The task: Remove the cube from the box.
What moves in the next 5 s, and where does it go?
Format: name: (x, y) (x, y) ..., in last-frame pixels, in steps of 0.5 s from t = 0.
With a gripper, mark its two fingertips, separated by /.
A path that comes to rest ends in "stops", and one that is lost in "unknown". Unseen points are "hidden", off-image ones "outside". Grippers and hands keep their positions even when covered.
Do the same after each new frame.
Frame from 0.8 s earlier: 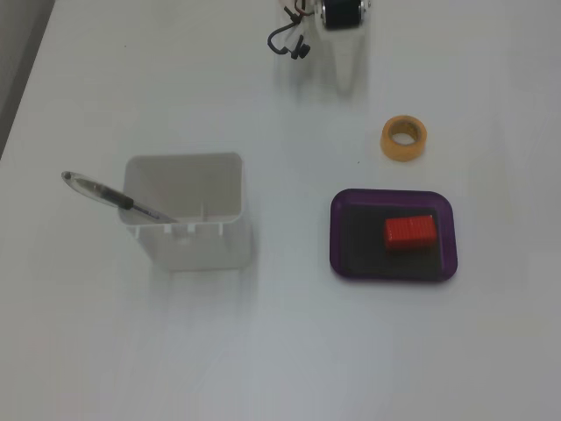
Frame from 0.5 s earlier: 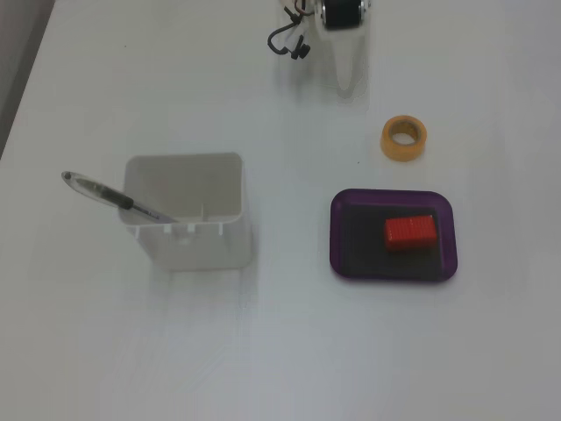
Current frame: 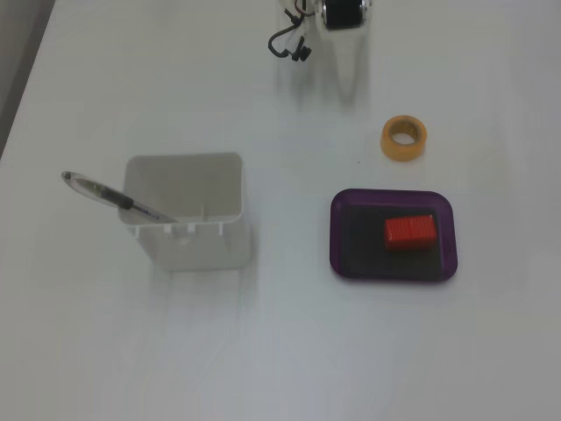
red cube: (410, 232) (410, 232) (410, 232) (410, 232) (410, 232) (410, 230) (422, 185) (376, 146) (326, 121) (326, 135) (325, 142)
gripper: (345, 83)/(345, 83) (367, 96)/(368, 98) (438, 190)/(452, 210) (409, 222)/(418, 245) (405, 223)/(413, 243) (401, 223)/(404, 229) (412, 195)/(415, 201) (339, 142)/(340, 148) (322, 121)/(322, 127) (318, 130)/(319, 135) (309, 126)/(310, 145)

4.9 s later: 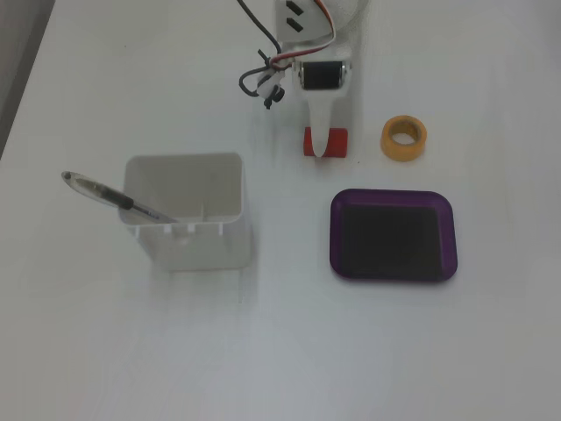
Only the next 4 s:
gripper: (316, 127)/(318, 146) (304, 89)/(305, 96) (306, 89)/(306, 96) (309, 82)/(308, 83) (319, 80)/(319, 80) (328, 80)/(328, 80) stops

